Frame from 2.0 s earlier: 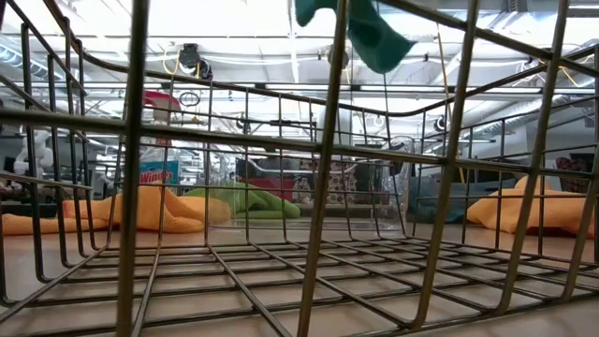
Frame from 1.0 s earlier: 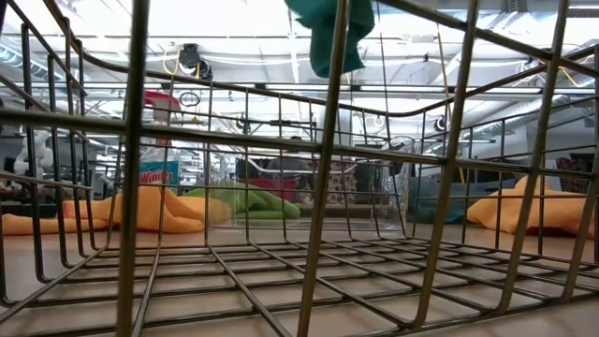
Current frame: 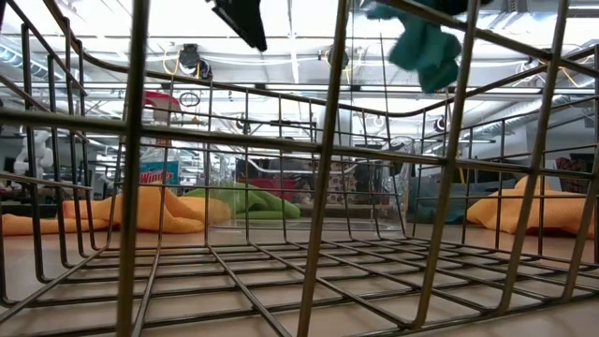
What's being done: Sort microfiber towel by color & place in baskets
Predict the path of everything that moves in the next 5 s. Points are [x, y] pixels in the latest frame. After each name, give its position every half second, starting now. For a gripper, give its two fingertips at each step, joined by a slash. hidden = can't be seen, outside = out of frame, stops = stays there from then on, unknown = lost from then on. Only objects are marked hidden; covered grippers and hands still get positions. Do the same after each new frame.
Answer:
teal towel: [421, 42] [431, 91] [442, 140] [450, 166] [453, 181] [455, 186] [455, 187] [455, 188] stops
robot's left gripper: [255, 46]/[263, 50] [259, 92]/[267, 98] [260, 90]/[267, 94] [258, 90]/[265, 93] [257, 90]/[263, 93] [256, 89]/[263, 92] [255, 87]/[262, 90] [252, 80]/[258, 82] [251, 79]/[257, 81] [254, 82]/[261, 84] [254, 82]/[261, 84]
robot's right gripper: [428, 24]/[428, 24] [441, 85]/[441, 85] [441, 128]/[441, 128] [448, 157]/[448, 157] [450, 180]/[450, 180] [457, 184]/[457, 184] [460, 191]/[460, 191] [459, 204]/[460, 204] [457, 162]/[470, 161] [436, 178]/[439, 178] [434, 211]/[434, 211]

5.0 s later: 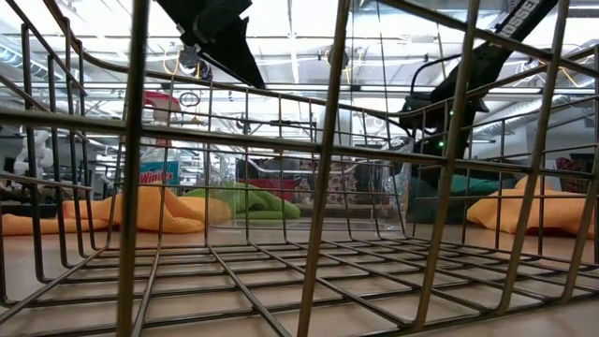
green towel: [241, 202] [241, 202] [241, 202] [241, 202] [241, 202] [241, 203] [241, 203] [238, 197] [240, 175] [258, 120] [296, 77]
clear plastic bin: [310, 189] [310, 189] [310, 189] [310, 189] [310, 189] [320, 187] [333, 185] stops
robot's left gripper: [254, 82]/[261, 84] [252, 72]/[260, 78] [264, 75]/[269, 80] [258, 103]/[263, 108] [233, 142]/[242, 141] [225, 176]/[233, 182] [224, 193]/[229, 197] [225, 194]/[225, 195] [237, 134]/[237, 134] [259, 67]/[259, 67] [287, 17]/[287, 17]
robot's right gripper: [434, 211]/[434, 211] [431, 179]/[434, 179] [421, 113]/[428, 118] [409, 71]/[413, 79] [406, 66]/[407, 75] [403, 70]/[404, 79] [402, 70]/[404, 79] [402, 70]/[404, 79] [399, 67]/[401, 76] [375, 35]/[378, 46] [345, 10]/[349, 23]

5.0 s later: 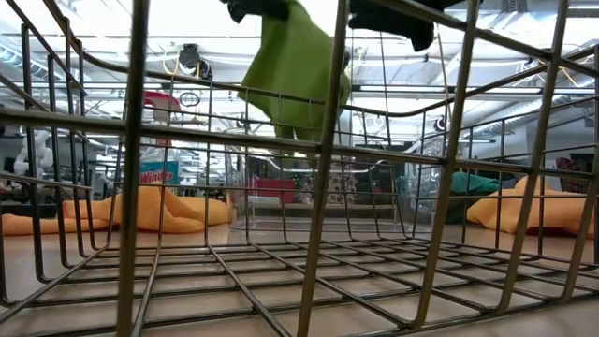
green towel: [296, 77] [320, 47] [321, 59] [322, 72] [326, 80] [329, 78] [362, 77] [371, 110] [368, 154] [364, 173] [358, 181]
robot's left gripper: [287, 17]/[287, 17] outside outside [317, 4]/[317, 4] [323, 21]/[323, 21] [326, 16]/[326, 15] [313, 39]/[314, 34] [286, 67]/[287, 47] [265, 61]/[261, 39] stops
robot's right gripper: [345, 10]/[349, 23] [342, 14]/[354, 32] [340, 28]/[346, 45] [380, 13]/[390, 32] [334, 9]/[355, 32] [323, 43]/[336, 51] [355, 42]/[355, 43] [352, 75]/[352, 75] [343, 115]/[343, 115] [342, 141]/[342, 141] [340, 160]/[341, 160]

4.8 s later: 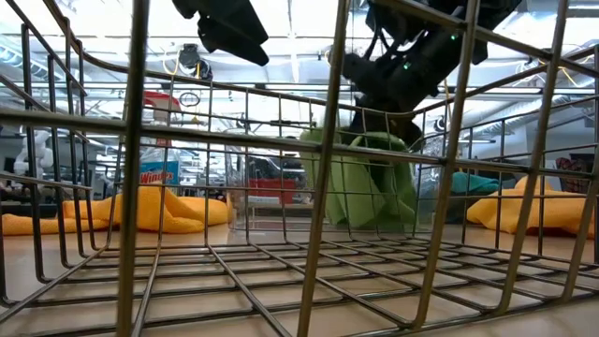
green towel: [362, 180] [352, 183] [346, 183] [346, 183] [346, 183] [335, 194] [321, 196] [316, 195] stops
clear plastic bin: [334, 185] [326, 185] [320, 185] [320, 185] [320, 185] [320, 185] [320, 185] [320, 185] [320, 185] [323, 185] [328, 185]
robot's left gripper: [266, 61]/[263, 41] [266, 62]/[264, 41] [258, 74]/[258, 64] [273, 85]/[279, 82] [324, 116]/[325, 113] [295, 160]/[295, 160] [295, 132]/[295, 132] [274, 147]/[274, 146] [263, 108]/[262, 98] [212, 125]/[207, 124] [206, 149]/[204, 149]
robot's right gripper: [341, 149]/[342, 149] [329, 153]/[335, 158] [326, 146]/[337, 157] [344, 107]/[351, 119] [397, 107]/[399, 110] [401, 101]/[401, 102] [402, 102]/[402, 102] [413, 101]/[413, 102] [432, 105]/[432, 106] [500, 115]/[500, 116] [525, 108]/[524, 108]

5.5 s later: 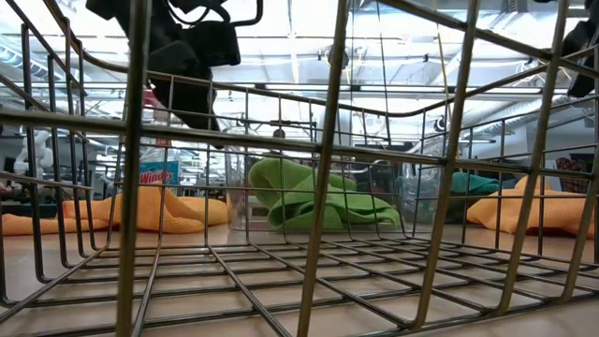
robot's left gripper: [223, 146]/[222, 146] [154, 148]/[151, 146] [45, 58]/[30, 45] [53, 113]/[39, 104] [94, 117]/[84, 110] [130, 124]/[123, 119] [165, 133]/[162, 129] [163, 138]/[159, 136] [169, 141]/[165, 139] stops
robot's right gripper: [576, 94]/[575, 96] [589, 88]/[586, 90] outside outside outside outside outside outside outside outside outside

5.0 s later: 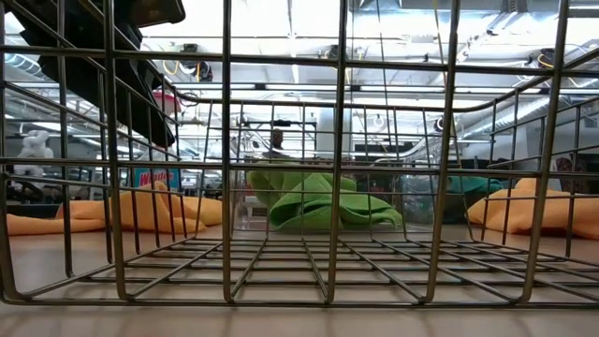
green towel: hidden hidden hidden [483, 17] [420, 55] [357, 93] [344, 119] [343, 142] [345, 161] [348, 169] [348, 169]
robot's left gripper: [170, 143]/[166, 141] [167, 144]/[163, 142] [92, 163]/[81, 160] [125, 135]/[118, 134] [149, 128]/[144, 127] [159, 125]/[156, 126] [164, 122]/[161, 123] [164, 122]/[161, 123] [172, 94]/[171, 94] [188, 90]/[187, 89] [191, 86]/[190, 85]
robot's right gripper: outside outside outside outside outside [348, 55]/[348, 55] [341, 106]/[341, 106] [340, 113]/[344, 117] [336, 105]/[342, 111] [350, 121]/[352, 123] [348, 107]/[352, 111]

